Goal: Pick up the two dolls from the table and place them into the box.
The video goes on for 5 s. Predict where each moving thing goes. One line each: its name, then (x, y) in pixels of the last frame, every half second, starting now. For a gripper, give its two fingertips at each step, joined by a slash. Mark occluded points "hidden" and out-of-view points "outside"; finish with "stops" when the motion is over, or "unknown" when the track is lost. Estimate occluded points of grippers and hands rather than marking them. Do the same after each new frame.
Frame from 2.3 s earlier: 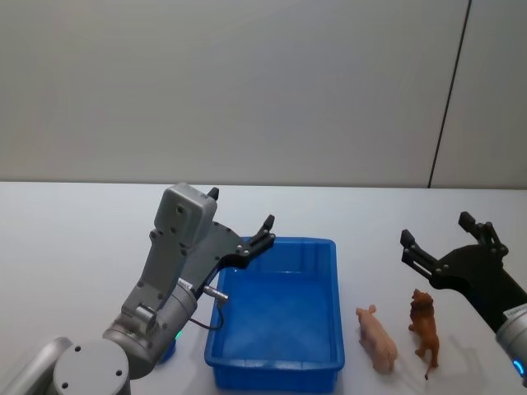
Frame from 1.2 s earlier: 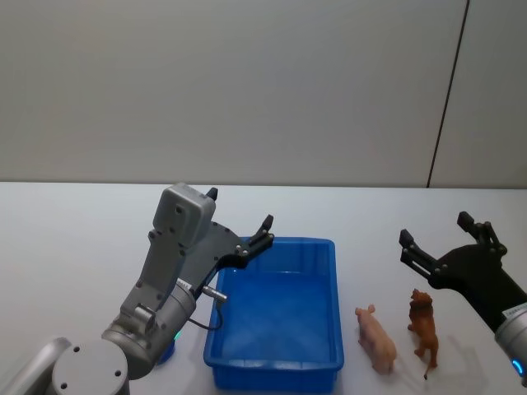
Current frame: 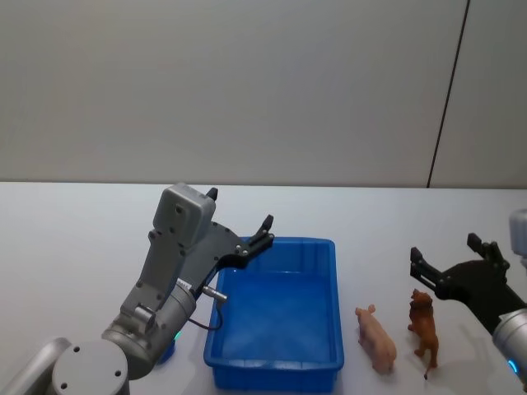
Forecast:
brown toy lion: (424, 327) (424, 327) (424, 327) (424, 327) (424, 327) (425, 309) (427, 286) (374, 292) (321, 298) (268, 304) (260, 309)
robot's right gripper: (414, 255)/(468, 241) (411, 274)/(464, 261) (400, 289)/(451, 275) (391, 295)/(440, 282) (394, 300)/(429, 291) (404, 293)/(423, 288) (405, 257)/(424, 252) (371, 223)/(390, 215) (310, 229)/(328, 219) (271, 245)/(298, 228) (264, 253)/(307, 228)

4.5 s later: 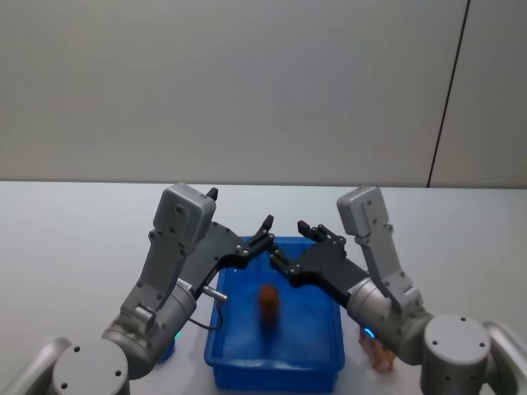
brown toy lion: (268, 304) (260, 309) (252, 315) stops
pink toy pig: (376, 340) (376, 340) (376, 340) (376, 340) (376, 340) (376, 340) (376, 340) (380, 328) (382, 308) (369, 274) (330, 267)
robot's right gripper: (271, 245)/(298, 228) (264, 253)/(307, 228) (298, 255)/(343, 233) (338, 271)/(386, 251) (357, 302)/(405, 281) (362, 337)/(407, 315) (359, 349)/(395, 330) (366, 344)/(383, 335) (374, 315)/(391, 306) (355, 279)/(373, 270) (316, 278)/(332, 268)

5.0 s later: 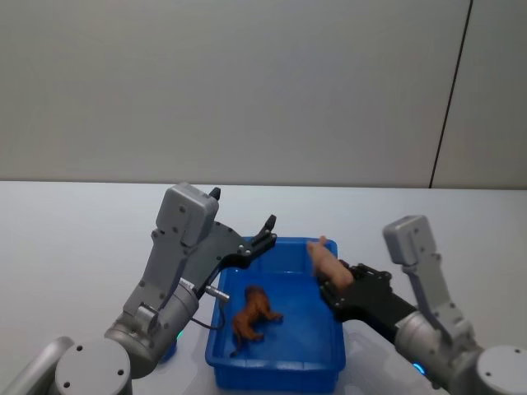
pink toy pig: (330, 267) (292, 330) stops
robot's left gripper: (219, 206)/(269, 232) (219, 206)/(269, 232) (219, 206)/(269, 232) (219, 206)/(269, 232) (219, 206)/(269, 232) (217, 207)/(267, 233) (193, 224)/(245, 244) (166, 256)/(218, 270) (150, 288)/(200, 302) (132, 313)/(180, 325) (126, 321)/(173, 331)
robot's right gripper: (316, 278)/(332, 268) (281, 284)/(315, 263) (286, 269)/(329, 247) (327, 260)/(374, 243) (366, 262)/(416, 248) (379, 263)/(430, 251) (383, 263)/(434, 251) stops

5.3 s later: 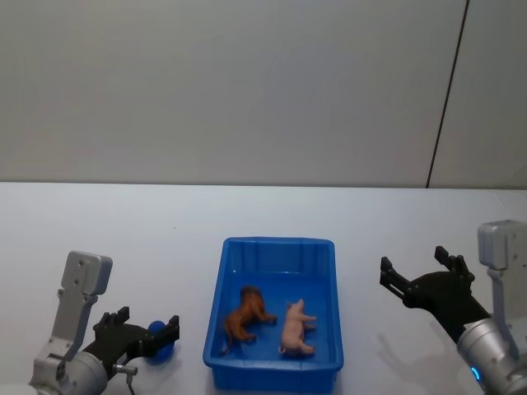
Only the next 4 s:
small round blue toy: (161, 343) (161, 343) (156, 342) (176, 310) (195, 279) (219, 253) (256, 269) (267, 336) (268, 338)
robot's left gripper: (129, 322)/(175, 331) (139, 328)/(173, 334) (149, 332)/(162, 335) (157, 316)/(167, 318) (179, 271)/(185, 273) (215, 248)/(220, 250) (252, 245)/(265, 256) (273, 246)/(300, 272) (279, 247)/(309, 279)

